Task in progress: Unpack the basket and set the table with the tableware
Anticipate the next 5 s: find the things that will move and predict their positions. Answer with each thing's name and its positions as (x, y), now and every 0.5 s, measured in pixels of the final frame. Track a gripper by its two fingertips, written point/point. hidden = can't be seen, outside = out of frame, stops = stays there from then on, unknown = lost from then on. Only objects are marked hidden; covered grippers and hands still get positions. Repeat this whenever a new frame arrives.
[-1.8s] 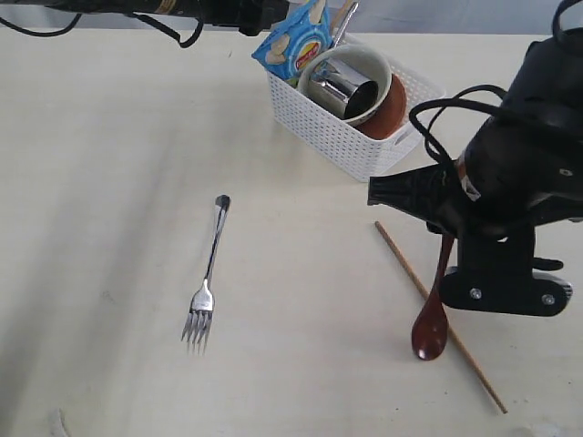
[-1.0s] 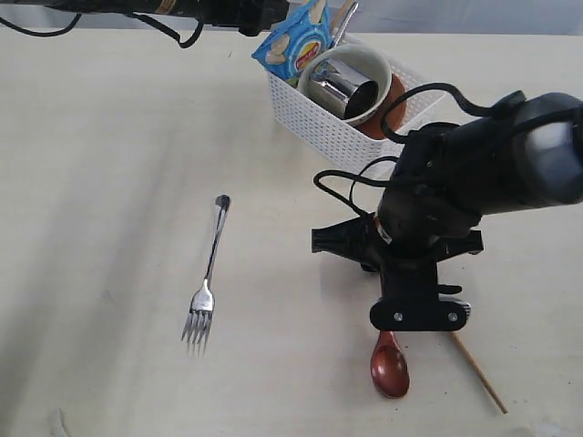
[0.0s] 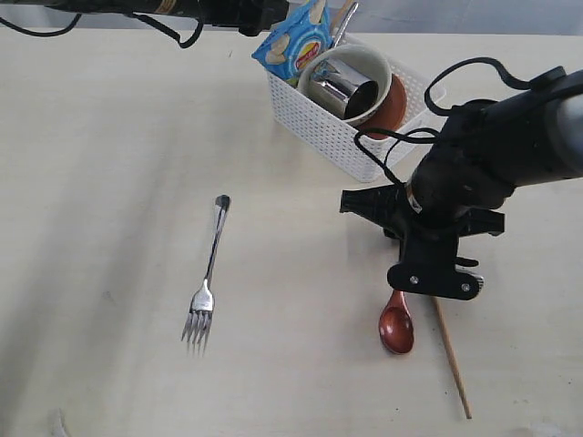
dark red wooden spoon: (394, 293) (390, 304) (389, 311) stops
robot's right gripper: (411, 233)/(394, 230) (394, 237)/(378, 237) (390, 242)/(374, 242) (394, 227)/(360, 227) (339, 58)/(316, 27) outside outside (483, 39)/(512, 32) (484, 35)/(514, 28) stops

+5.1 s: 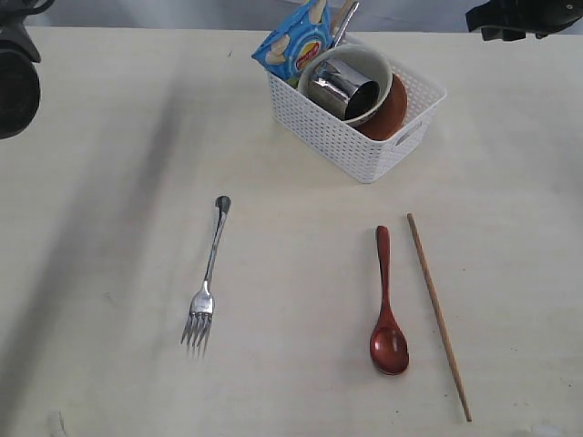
blue chip bag: (297, 44) (297, 44) (297, 44) (298, 47) (297, 42) (296, 29) (277, 15) (253, 2) (271, 71) (290, 144) (292, 176)
robot's left gripper: outside outside outside outside outside/(220, 5) outside outside outside outside (228, 99)/(228, 99) (252, 131)/(252, 131)

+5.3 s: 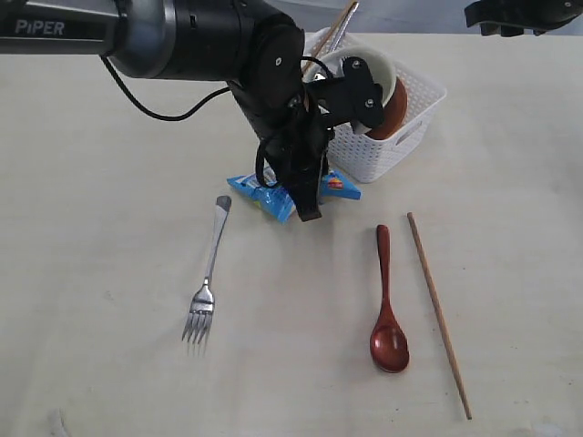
robot's left gripper: (257, 128)/(265, 147) (250, 68)/(273, 112) (236, 107)/(236, 107) (261, 162)/(261, 162) (259, 105)/(259, 105) (248, 56)/(269, 73) (184, 46)/(214, 65) (129, 5)/(163, 19) (136, 27)/(168, 41) (135, 12)/(168, 26) outside
robot's right gripper: (483, 28)/(513, 21) (483, 28)/(513, 21) (483, 28)/(513, 21) (483, 28)/(513, 21) (483, 28)/(513, 21) (483, 27)/(513, 21) (481, 32)/(511, 26) (464, 65)/(491, 58) (456, 48)/(483, 43) (446, 41)/(472, 35) (445, 41)/(472, 35)

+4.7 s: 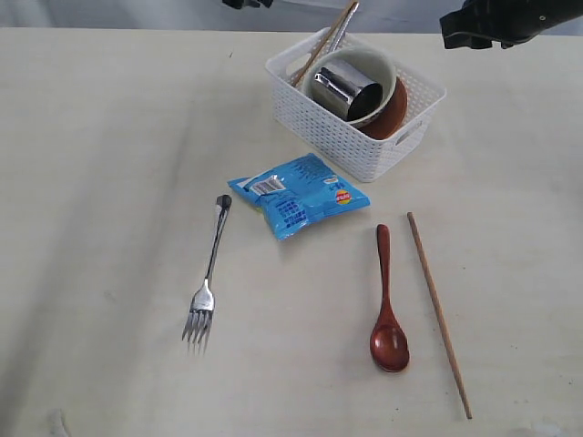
steel cup: (347, 90) (347, 90) (347, 90) (347, 90) (347, 90) (347, 90) (347, 90) (345, 87) (333, 64) (297, 69) (245, 93)
robot's left gripper: outside outside outside (206, 13)/(222, 19) (212, 17)/(225, 24) (212, 18)/(225, 25) (212, 18)/(225, 24) (212, 18)/(225, 24) outside outside outside
robot's right gripper: (446, 41)/(472, 35) (445, 41)/(472, 35) (438, 53)/(463, 47) (437, 55)/(462, 48) (369, 79)/(375, 48) (369, 97)/(362, 54) (362, 88)/(357, 57) (356, 70)/(356, 63) (353, 12)/(353, 6) (285, 50)/(284, 44) (246, 60)/(249, 56)

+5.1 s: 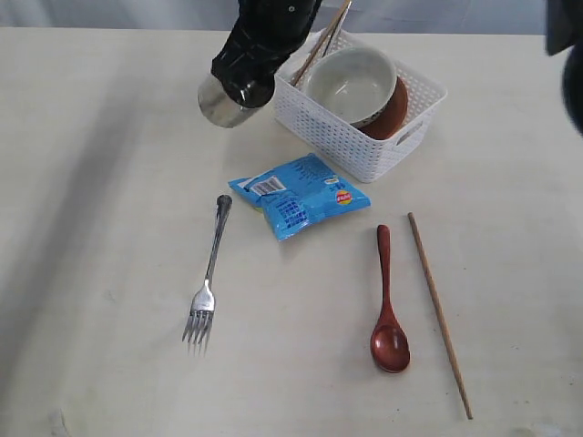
steel cup: (234, 97) (213, 156) (220, 152) (198, 138) stops
white ceramic bowl: (349, 87) (349, 87) (349, 87) (349, 87) (349, 87) (349, 87) (349, 87) (349, 87) (350, 83) (354, 70) (298, 193)
robot's right gripper: (254, 79)/(257, 76) (234, 140)/(238, 138) (226, 151)/(259, 125) (210, 114)/(240, 92) (207, 52)/(240, 27) outside (413, 35)/(451, 29) (378, 68)/(411, 68) (373, 73)/(390, 74) (389, 63)/(392, 63) (358, 146)/(362, 146)

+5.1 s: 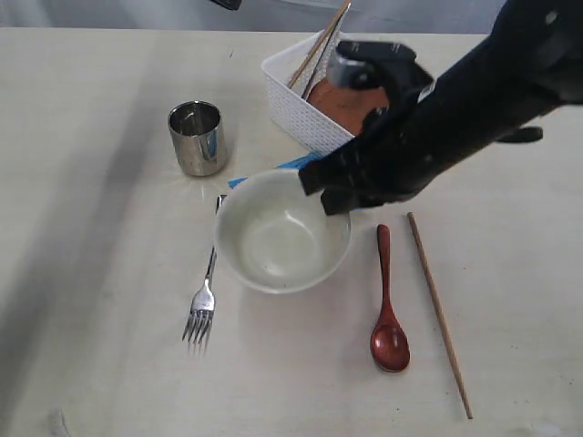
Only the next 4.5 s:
white ceramic bowl: (282, 230) (282, 254) (281, 277) (284, 290) stops
robot's left gripper: outside outside outside outside outside outside outside outside outside outside/(204, 10)
robot's right gripper: (330, 198)/(334, 197) (319, 273)/(323, 272) (324, 267)/(328, 266) (325, 266)/(329, 265) (314, 212)/(364, 197) (514, 19)/(572, 32) (546, 5)/outside (465, 45)/(515, 38) (359, 27)/(395, 24) (319, 31)/(347, 37)

